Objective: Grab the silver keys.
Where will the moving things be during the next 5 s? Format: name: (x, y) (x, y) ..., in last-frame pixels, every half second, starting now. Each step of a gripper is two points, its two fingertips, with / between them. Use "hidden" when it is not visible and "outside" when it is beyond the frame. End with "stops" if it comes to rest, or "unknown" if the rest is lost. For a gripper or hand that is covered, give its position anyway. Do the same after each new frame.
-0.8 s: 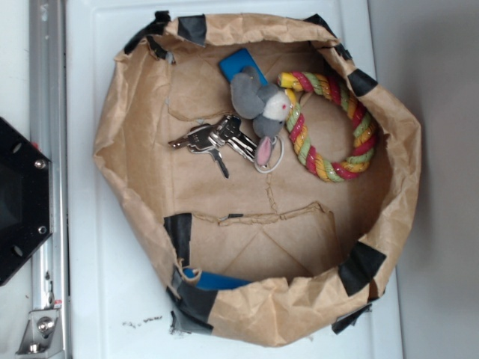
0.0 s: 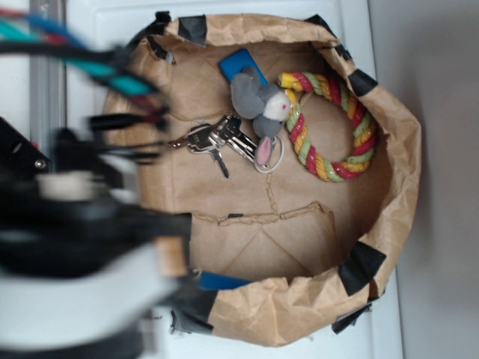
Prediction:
robot's right gripper: (137, 199)/(150, 309) (267, 138)/(291, 222) (260, 124)/(276, 208) (233, 85)/(256, 161) (220, 65)/(247, 132) (219, 66)/(245, 133) (179, 79)/(198, 151) (201, 135)/(219, 205) (219, 127)/(241, 192) (198, 71)/(213, 135) (180, 65)/(192, 131)

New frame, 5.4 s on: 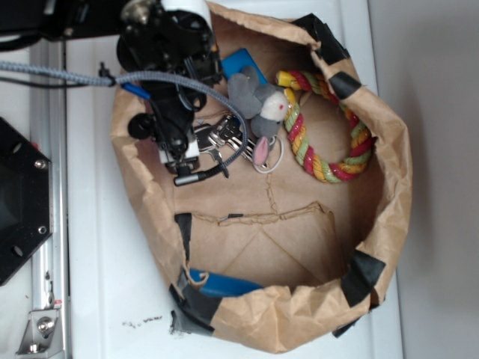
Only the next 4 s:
robot's right gripper: (169, 81)/(186, 144) (192, 119)/(219, 175) (203, 128)/(226, 175) (217, 140)/(225, 160) (211, 130)/(217, 145) (212, 129)/(220, 145) (241, 128)/(253, 145) (249, 153)/(260, 171) (250, 171)/(260, 189)

